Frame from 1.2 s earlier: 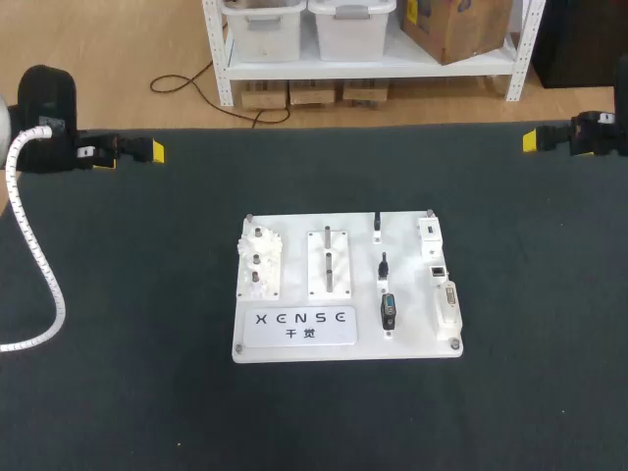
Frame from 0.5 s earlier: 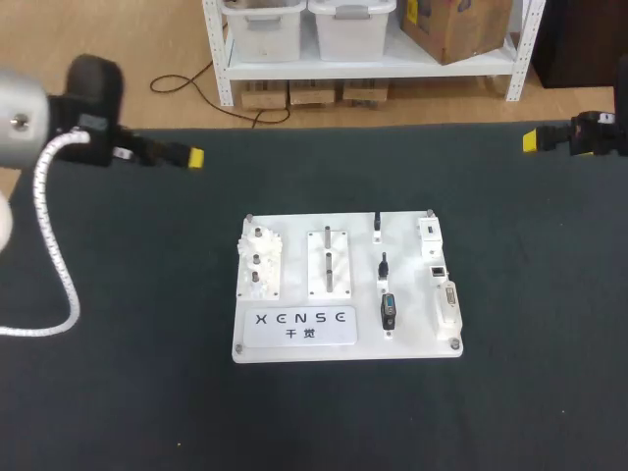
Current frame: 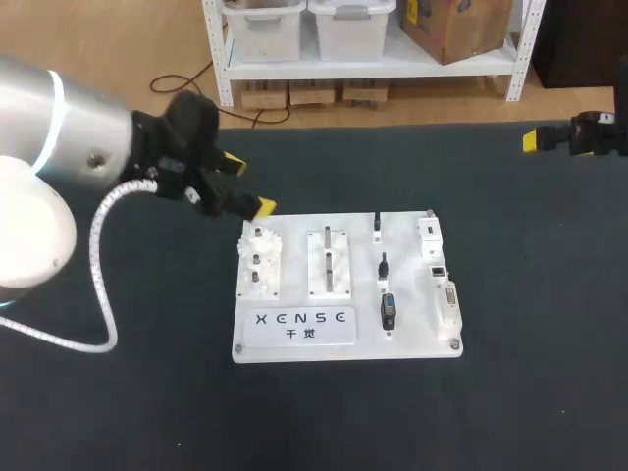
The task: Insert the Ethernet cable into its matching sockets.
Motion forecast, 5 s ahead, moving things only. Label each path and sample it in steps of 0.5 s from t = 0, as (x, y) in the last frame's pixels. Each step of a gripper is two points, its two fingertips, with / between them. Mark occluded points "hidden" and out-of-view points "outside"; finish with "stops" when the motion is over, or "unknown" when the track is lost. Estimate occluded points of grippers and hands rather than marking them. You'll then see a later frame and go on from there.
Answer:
robot's left gripper: (239, 169)/(267, 206) (264, 200)/(273, 248) (276, 226)/(287, 275) stops
robot's right gripper: (527, 146)/(570, 149) (527, 146)/(570, 149) (527, 146)/(570, 149) (527, 146)/(570, 149) (468, 149)/(515, 152) (388, 205)/(446, 201) (357, 251)/(417, 244) (359, 263)/(420, 256) (363, 269)/(413, 263) (373, 268)/(401, 264) (382, 265)/(390, 264)

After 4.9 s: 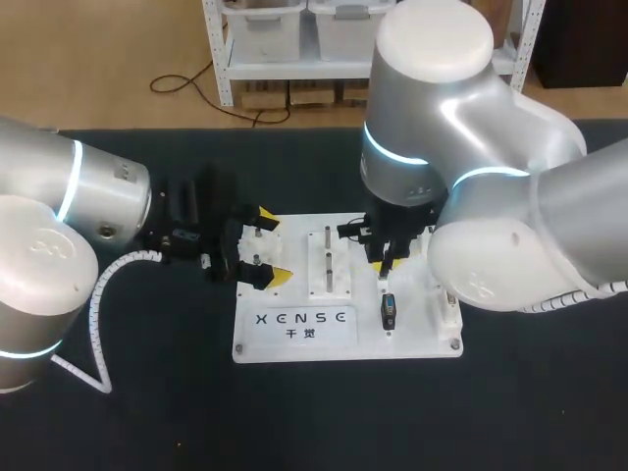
black Ethernet plug: (385, 267) (409, 258) (433, 249) (440, 252) (441, 253) (442, 255) (442, 256) (442, 258) stops
robot's right gripper: (382, 266)/(391, 265) (395, 245)/(403, 244) (435, 241)/(444, 240) (439, 252)/(447, 251) (439, 254)/(447, 253) (438, 255)/(446, 254) (438, 255)/(447, 254) (438, 257)/(447, 256) (440, 263)/(448, 261) stops

